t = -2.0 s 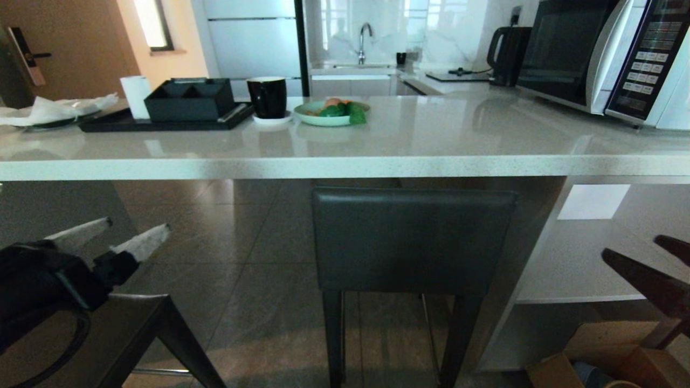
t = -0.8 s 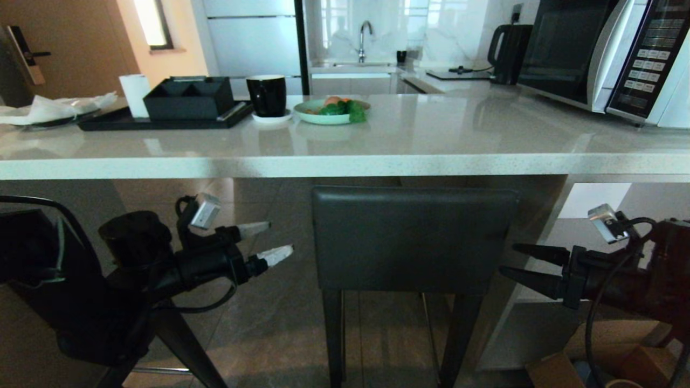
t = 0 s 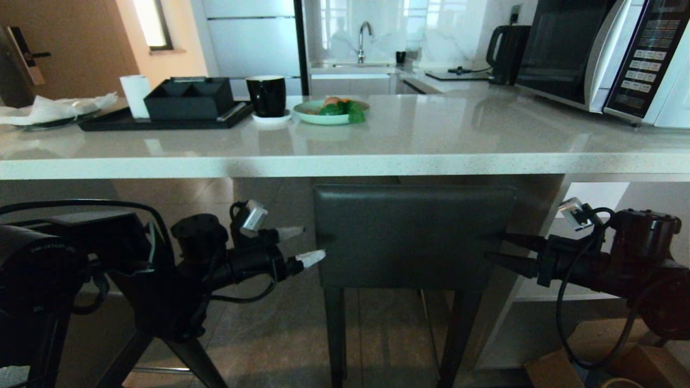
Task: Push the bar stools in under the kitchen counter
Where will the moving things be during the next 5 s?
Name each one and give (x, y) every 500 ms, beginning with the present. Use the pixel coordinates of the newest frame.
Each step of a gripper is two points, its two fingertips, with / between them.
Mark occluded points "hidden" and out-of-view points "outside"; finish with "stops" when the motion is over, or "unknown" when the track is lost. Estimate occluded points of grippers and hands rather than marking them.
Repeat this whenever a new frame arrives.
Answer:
robot's left gripper: (304, 223)/(325, 246) (313, 220)/(333, 240) (317, 221)/(337, 243) (318, 222)/(339, 244) (318, 221)/(339, 243) (319, 222)/(339, 244) (319, 222)/(340, 244) (324, 219)/(345, 242) (322, 221)/(342, 246) stops
robot's right gripper: (485, 251)/(499, 234) (480, 249)/(494, 232) (478, 254)/(493, 233) (487, 246)/(502, 226) (481, 246)/(496, 223) (492, 240)/(508, 220) (475, 237)/(490, 217) (459, 247)/(472, 224) (463, 250)/(470, 224) (461, 249)/(467, 226) (456, 256)/(463, 234)

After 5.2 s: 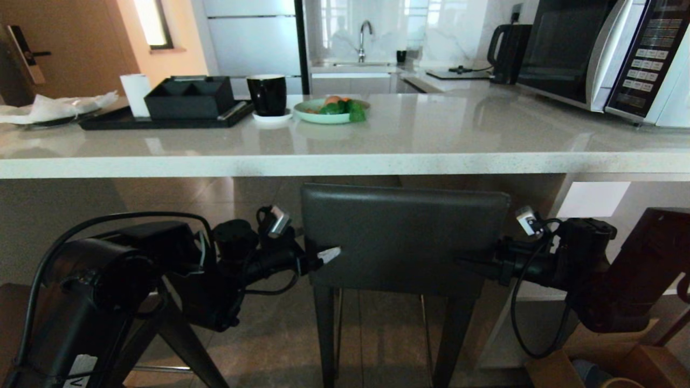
dark leather bar stool: (398, 276) (401, 275) (405, 277) (409, 280) (410, 283) (409, 283) (413, 282) stops
dark leather bar stool: (70, 358) (83, 340) (92, 323) (103, 304) (108, 292) (113, 283) stops
robot's left gripper: (318, 218)/(342, 241) (328, 221)/(353, 247) (336, 226)/(362, 253) (339, 242)/(364, 273) (341, 246)/(367, 278) (338, 243)/(365, 274) (314, 241)/(342, 268) (270, 240)/(308, 259) (193, 249)/(249, 256) (89, 244)/(165, 242) (8, 248)/(99, 244)
robot's right gripper: (453, 257)/(460, 235) (450, 262)/(457, 240) (451, 261)/(458, 239) (451, 260)/(460, 239) (453, 264)/(462, 241) (453, 263)/(463, 239) (478, 255)/(490, 235) (510, 250)/(536, 241) (557, 233)/(599, 234) (625, 222)/(684, 227) outside

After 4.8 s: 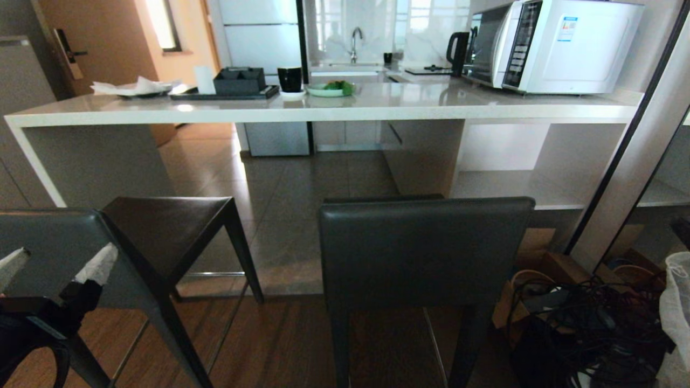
robot's left gripper: (32, 245)/(118, 241) outside/(66, 252) outside/(32, 266) outside outside outside outside outside outside outside outside
robot's right gripper: (669, 215)/outside outside outside outside outside outside outside outside outside outside outside

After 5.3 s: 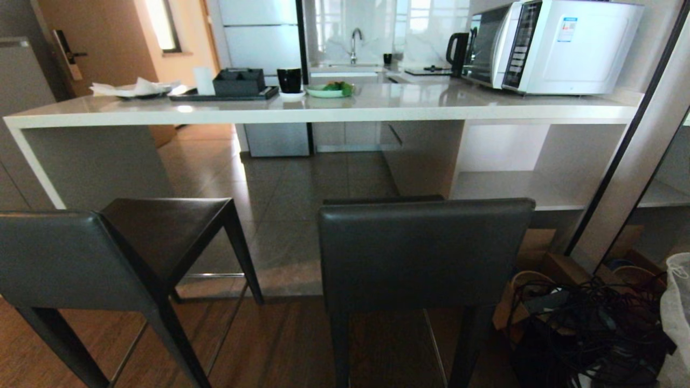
dark leather bar stool: (416, 286) (416, 286) (425, 286) (461, 285) (499, 284) (533, 284) (557, 283) (579, 282) (593, 281) (597, 280) (602, 283)
dark leather bar stool: (116, 288) (116, 288) (122, 290) (146, 291) (176, 291) (207, 290) (247, 289) (291, 289) (334, 288) (348, 289) (349, 293)

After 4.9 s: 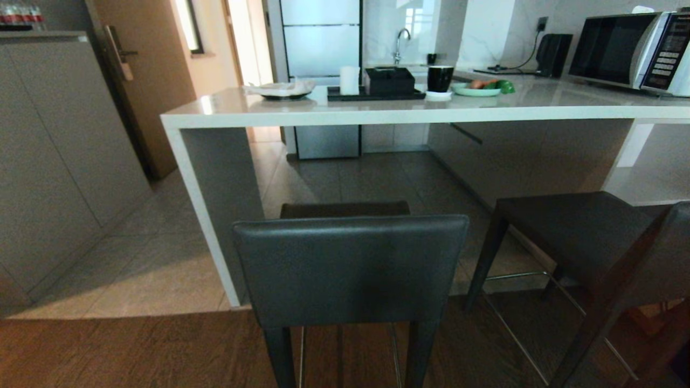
dark leather bar stool: (599, 282) (612, 288) stops
robot's left gripper: outside outside outside outside outside (104, 229)/(106, 229) (178, 246)/(180, 246) (207, 253)/(208, 253) (222, 245)/(224, 245) (237, 243)/(239, 244) (236, 246)/(238, 246)
robot's right gripper: outside outside outside outside outside (675, 247)/(677, 247) (571, 254)/(572, 254) (528, 242)/(529, 242) (489, 247)/(490, 247) (459, 243)/(460, 243) (452, 241)/(453, 241)

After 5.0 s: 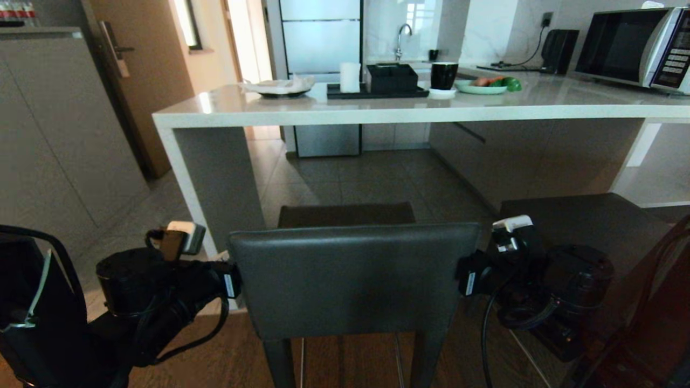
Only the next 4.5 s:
dark leather bar stool: (353, 296) (353, 296) (353, 296) (352, 296) (346, 294) (334, 288) (331, 286) (333, 285) (331, 283) (328, 281)
robot's left gripper: (236, 246)/(238, 246) (229, 250)/(230, 250) (252, 249)/(254, 250) (260, 255)/(262, 255) (267, 259)/(268, 260) (252, 244)/(253, 245) (259, 251)/(260, 251) (265, 261)/(266, 262) (261, 241)/(262, 242) (250, 238)/(252, 238)
robot's right gripper: (452, 241)/(453, 241) (452, 242)/(453, 241) (452, 243)/(453, 242) (448, 240)/(449, 239) (433, 232)/(434, 231) (413, 227)/(413, 227) (407, 224)/(408, 224) (406, 216)/(407, 215) (411, 232)/(412, 232) (400, 231)/(401, 230)

